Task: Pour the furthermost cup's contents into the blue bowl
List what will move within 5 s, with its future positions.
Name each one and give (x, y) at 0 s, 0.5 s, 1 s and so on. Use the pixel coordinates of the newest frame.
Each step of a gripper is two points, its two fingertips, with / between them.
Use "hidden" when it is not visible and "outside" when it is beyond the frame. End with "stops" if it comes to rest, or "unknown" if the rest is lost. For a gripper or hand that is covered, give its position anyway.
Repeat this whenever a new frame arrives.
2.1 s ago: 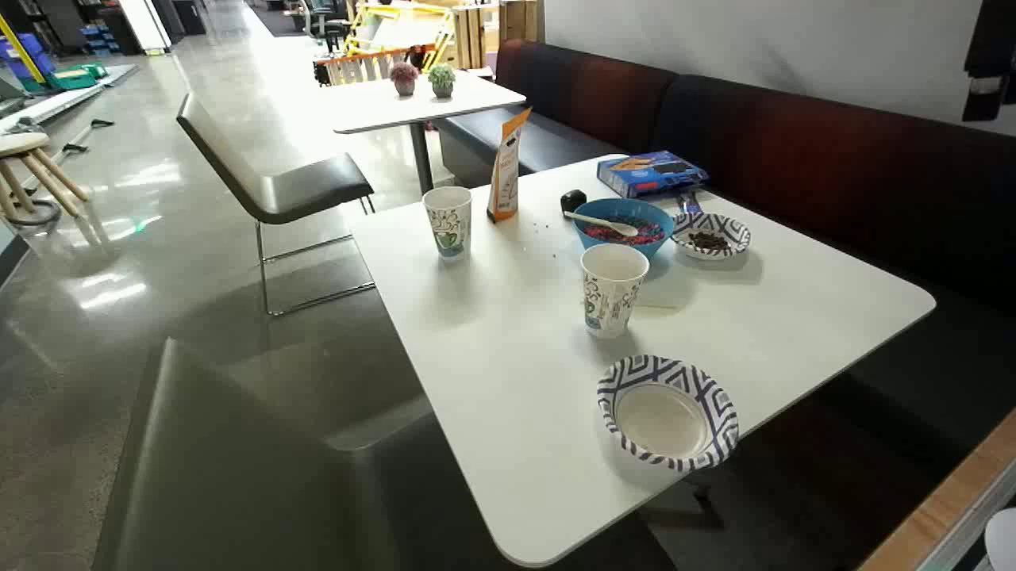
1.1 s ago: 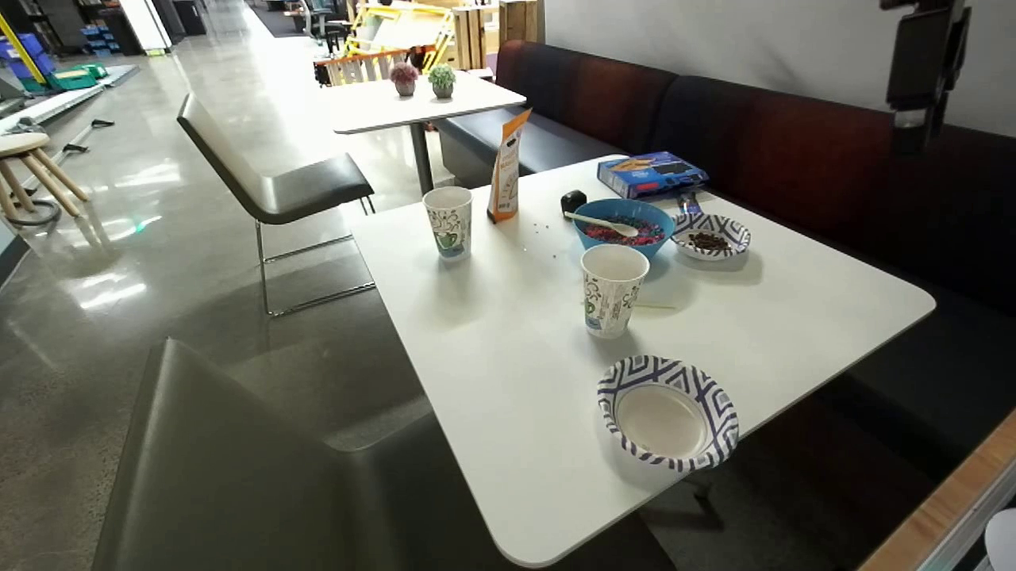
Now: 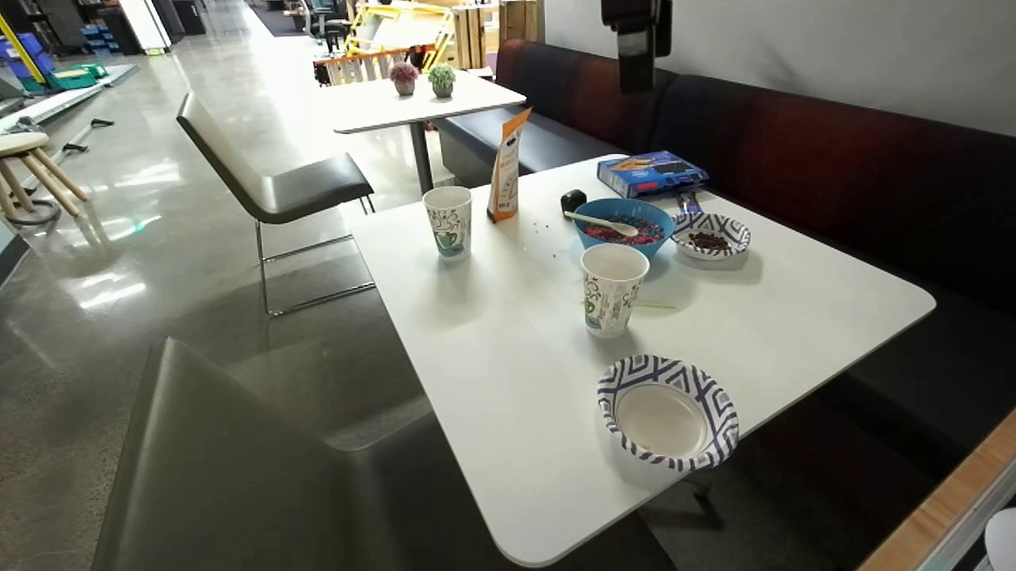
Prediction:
patterned paper cup: (449, 222) (449, 222) (449, 222) (449, 222) (449, 222) (449, 222) (449, 222) (449, 222) (451, 219) (455, 206) (506, 184)
gripper: (657, 56)/(641, 91) (654, 58)/(637, 93) (528, 70)/(495, 96) (460, 98)/(421, 118) (439, 131)/(394, 146) (446, 155)/(400, 167) (456, 184)/(411, 199) (455, 213)/(419, 228) (438, 223)/(428, 229) (433, 189)/(432, 189) (487, 155)/(485, 155)

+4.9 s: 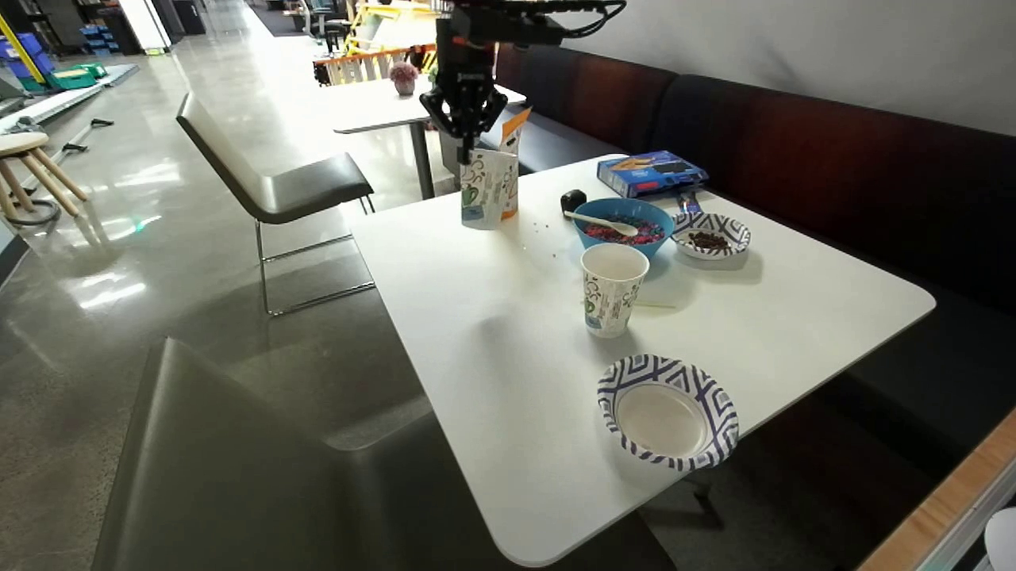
patterned paper cup: (487, 189) (556, 170) (606, 157) (605, 159) (606, 154) (608, 150) (611, 144) (630, 146) (643, 140) (623, 142) (612, 140)
gripper: (469, 162)/(468, 163) (551, 142)/(550, 142) (604, 124)/(603, 123) (602, 125)/(601, 124) (603, 128)/(602, 127) (599, 133)/(598, 132) (615, 113)/(615, 111) (632, 115)/(632, 113) (643, 109)/(642, 107) (623, 115)/(622, 112) (614, 113)/(614, 110)

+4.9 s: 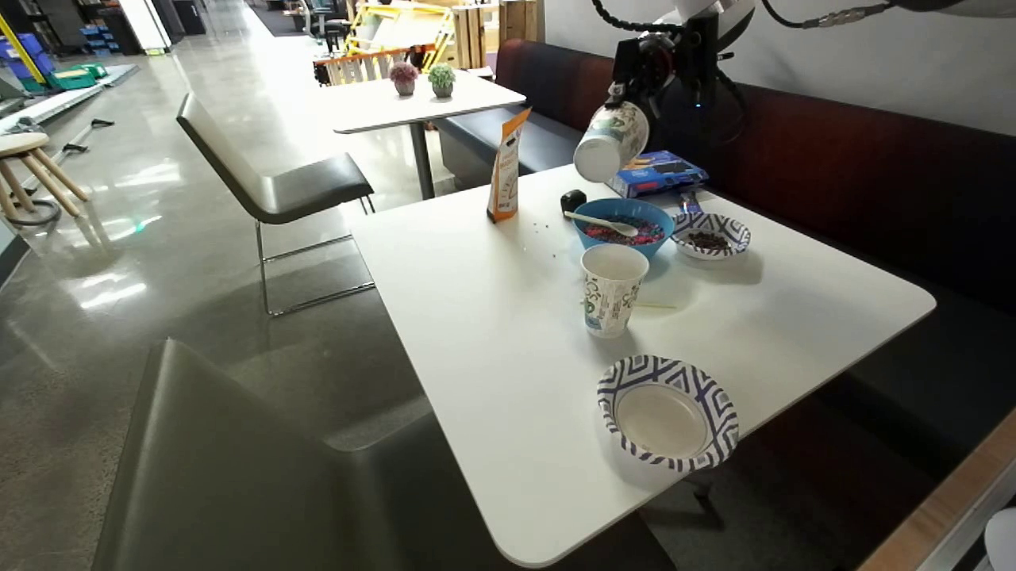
patterned paper cup: (611, 141) (615, 129) (613, 120) (610, 108) (610, 87) (609, 71) (605, 71) (600, 70) (544, 73) (500, 131) (478, 195)
gripper: (614, 114)/(613, 112) (622, 105)/(622, 102) (617, 95)/(617, 93) (616, 87)/(616, 85) (616, 69)/(616, 66) (618, 51)/(618, 48) (621, 51)/(621, 48) (606, 45)/(606, 42) (552, 39)/(551, 36) (503, 95)/(503, 94) (487, 176)/(487, 176)

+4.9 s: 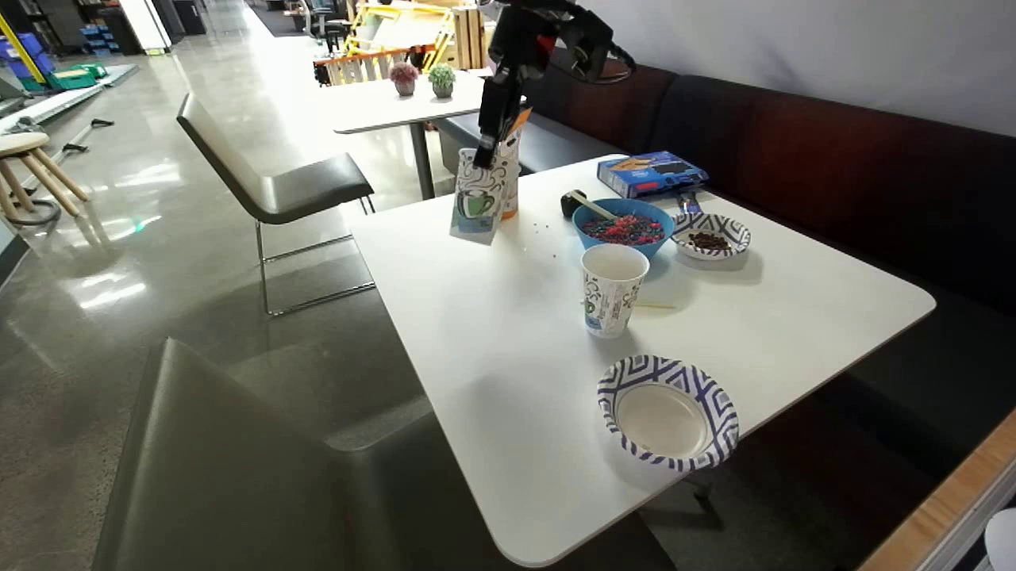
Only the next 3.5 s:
patterned paper cup: (479, 195) (470, 194) (468, 180) (468, 183) (469, 197) (471, 211) (468, 224) (467, 227)
gripper: (484, 169)/(484, 168) (475, 171)/(474, 172) (475, 166)/(474, 167) (484, 149)/(483, 149) (494, 179)/(494, 180) (473, 203)/(473, 204) (461, 202)/(462, 214) (485, 132)/(476, 157)

